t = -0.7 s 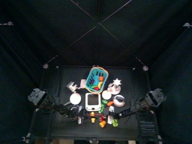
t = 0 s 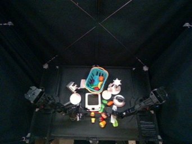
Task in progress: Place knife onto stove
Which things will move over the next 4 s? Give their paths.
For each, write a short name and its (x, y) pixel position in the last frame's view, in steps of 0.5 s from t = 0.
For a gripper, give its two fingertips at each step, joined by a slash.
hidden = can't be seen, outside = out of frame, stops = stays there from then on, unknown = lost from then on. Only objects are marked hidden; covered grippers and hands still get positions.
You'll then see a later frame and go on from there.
red toy knife: (96, 112) (100, 112) (103, 111) (105, 110) (100, 105) (96, 101) stops
robot's left gripper: (89, 111)/(89, 117) (88, 109)/(88, 115) (86, 108)/(86, 114) (85, 107)/(85, 113) stops
robot's right gripper: (104, 115)/(104, 115) (112, 118)/(112, 118) (110, 116)/(110, 115) (113, 113)/(113, 113) (106, 105)/(107, 105) (103, 104)/(103, 103) (102, 104)/(103, 102) (102, 103)/(103, 101) (101, 104)/(103, 100)

